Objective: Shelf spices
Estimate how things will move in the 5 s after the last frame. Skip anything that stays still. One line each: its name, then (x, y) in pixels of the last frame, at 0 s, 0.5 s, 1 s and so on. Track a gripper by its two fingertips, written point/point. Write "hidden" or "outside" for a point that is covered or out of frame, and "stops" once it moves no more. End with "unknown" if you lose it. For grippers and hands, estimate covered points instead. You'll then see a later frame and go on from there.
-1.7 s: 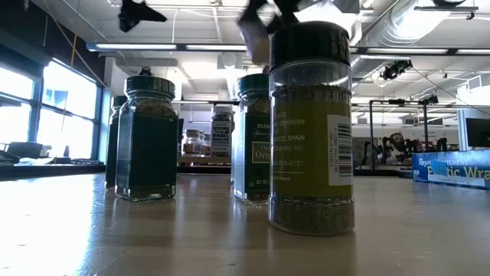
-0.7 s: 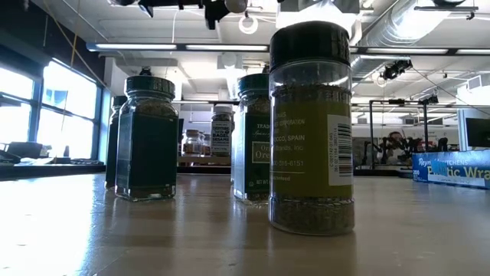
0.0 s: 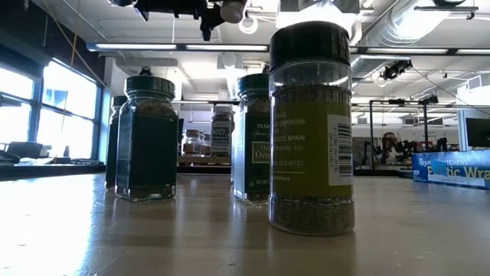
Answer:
robot's left gripper: (245, 11)/outside (245, 13)/outside (244, 13)/outside (243, 20)/(244, 5) (200, 34)/(205, 19) (188, 29)/(192, 14) (188, 30)/(192, 14) (188, 30)/(192, 14) (188, 29)/(192, 13) (188, 31)/(192, 14) (185, 32)/(190, 15)
robot's right gripper: outside outside outside outside (240, 51)/(246, 61) (245, 96)/(253, 100) (244, 109)/(255, 112) (238, 89)/(249, 94) (269, 115)/(272, 117) (259, 117)/(262, 119) (258, 73)/(260, 76)

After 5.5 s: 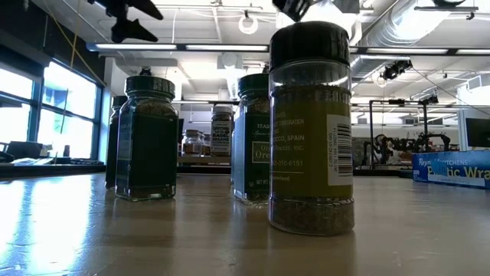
black-capped jar with olive label: (311, 128) (311, 128) (311, 128) (311, 128) (312, 126) (278, 101) (243, 75) (246, 107) (245, 122) (242, 130) (242, 132)
robot's left gripper: (159, 40)/(164, 20) (130, 37)/(133, 15) (115, 35)/(118, 11) (117, 37)/(120, 14) (117, 37)/(120, 14) (117, 36)/(119, 13) (119, 35)/(120, 13) (127, 31)/(129, 8) stops
robot's right gripper: outside outside outside/(278, 3) (323, 4)/(263, 58) (321, 55)/(275, 87) outside (230, 57)/(243, 67) (237, 101)/(253, 107) (239, 107)/(255, 112) (232, 110)/(250, 115) (231, 78)/(247, 84)

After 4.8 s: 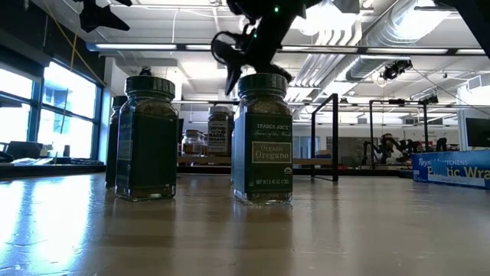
robot's left gripper: (129, 29)/(132, 7) (130, 29)/(132, 7) (135, 29)/(138, 7) (135, 32)/(140, 11) stops
robot's right gripper: (226, 94)/(244, 100) (238, 67)/(246, 72) (239, 107)/(242, 108) (248, 109)/(251, 111) (244, 90)/(247, 91) (274, 120)/(277, 121) (262, 125)/(266, 126) (264, 97)/(267, 98) (269, 112)/(273, 112) (263, 123)/(266, 124) (264, 117)/(268, 118)

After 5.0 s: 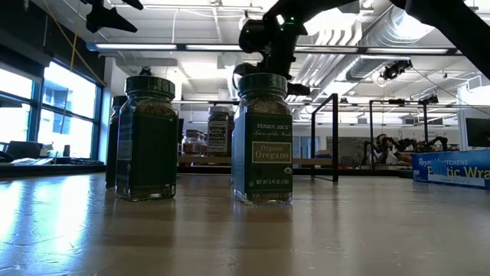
green-labeled spice jar: (248, 140) (248, 140) (248, 140) (248, 140) (248, 140) (248, 140) (249, 140) (269, 100) hidden hidden hidden
robot's left gripper: (137, 31)/(143, 11) (138, 30)/(143, 9) (138, 30)/(142, 9) (135, 30)/(139, 8) (129, 32)/(133, 11) (128, 33)/(132, 12) (128, 34)/(132, 13) (129, 33)/(133, 12) (137, 35)/(143, 15) (141, 41)/(149, 24) (144, 38)/(153, 21)
robot's right gripper: (264, 117)/(268, 118) (267, 116)/(271, 117) (251, 117)/(256, 118) (246, 68)/(250, 71) (233, 43)/(234, 54) (248, 104)/(243, 116) (251, 130)/(246, 135) (267, 64)/(270, 71) (282, 103)/(286, 106) (272, 128)/(276, 129) (266, 128)/(267, 128)

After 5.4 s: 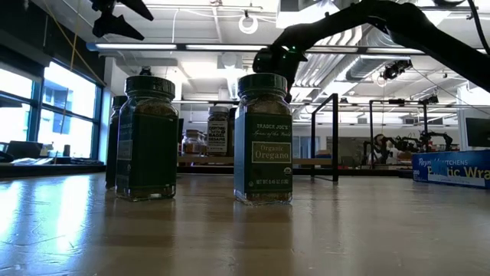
green organic oregano jar: (263, 139) (263, 139) (263, 139) (263, 139) (263, 139) (263, 139) (263, 139) (263, 139) (264, 138) (264, 123) (257, 79)
robot's left gripper: (145, 39)/(153, 21) (145, 39)/(153, 21) (145, 39)/(153, 21) (144, 39)/(153, 21) (145, 38)/(153, 19) (125, 39)/(128, 16) (113, 36)/(113, 13) (109, 36)/(108, 12) stops
robot's right gripper: (267, 128)/(266, 128) (265, 125)/(265, 126) (263, 123)/(264, 125) (263, 117)/(266, 120) (256, 47)/(257, 58) outside outside/(252, 38) (264, 57)/(251, 84) (280, 72)/(249, 95) (273, 110)/(260, 120) (252, 63)/(252, 69)

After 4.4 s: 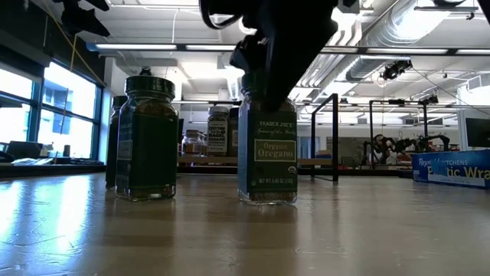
green organic oregano jar: (267, 137) (250, 67) (270, 109) (269, 126) (267, 134) stops
robot's left gripper: (109, 36)/(108, 12) (110, 36)/(109, 12) (110, 36)/(109, 12) (110, 36)/(110, 13) (110, 36)/(110, 12) (110, 36)/(110, 12) (110, 36)/(110, 12) (112, 35)/(112, 12) (113, 35)/(113, 11) (112, 35)/(112, 11) (93, 32)/(93, 7)
robot's right gripper: (273, 113)/(256, 122) (249, 55)/(249, 64) (273, 106)/(273, 108) (266, 111)/(266, 112) (268, 112)/(270, 112) (266, 99)/(271, 101) (267, 113)/(267, 113) (266, 115)/(266, 115) (265, 115)/(265, 115) (251, 83)/(251, 83) (185, 10)/(186, 12)

